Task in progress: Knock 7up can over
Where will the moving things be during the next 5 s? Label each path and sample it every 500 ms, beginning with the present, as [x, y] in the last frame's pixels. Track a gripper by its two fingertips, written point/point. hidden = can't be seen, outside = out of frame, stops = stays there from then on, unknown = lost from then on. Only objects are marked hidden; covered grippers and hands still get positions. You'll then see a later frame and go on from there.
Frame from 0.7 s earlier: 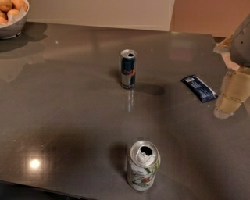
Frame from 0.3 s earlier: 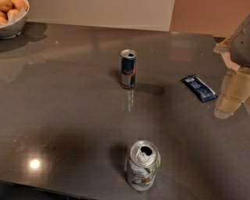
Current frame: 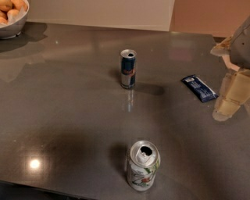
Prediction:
white and green 7up can: [143, 166] [143, 166] [143, 166] [143, 166] [143, 166] [143, 166] [143, 166] [141, 162] [140, 154] [144, 141] [154, 127]
robot gripper: [211, 52]/[218, 119] [192, 63]/[207, 135] [173, 76]/[195, 152] [156, 89]/[185, 169] [145, 102]/[181, 184] [135, 112]/[175, 197] [129, 121]/[163, 197] [125, 133]/[148, 186] [127, 135]/[142, 171] [133, 121]/[145, 156] [144, 105]/[154, 139]

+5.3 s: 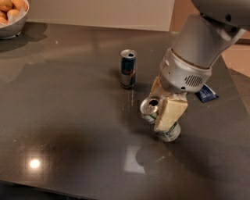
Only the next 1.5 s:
white and green 7up can: [160, 119] [164, 120] [168, 121] [171, 121]
robot gripper: [152, 97]/[160, 130] [157, 101]/[163, 132] [163, 105]/[166, 133] [166, 108]/[168, 134]

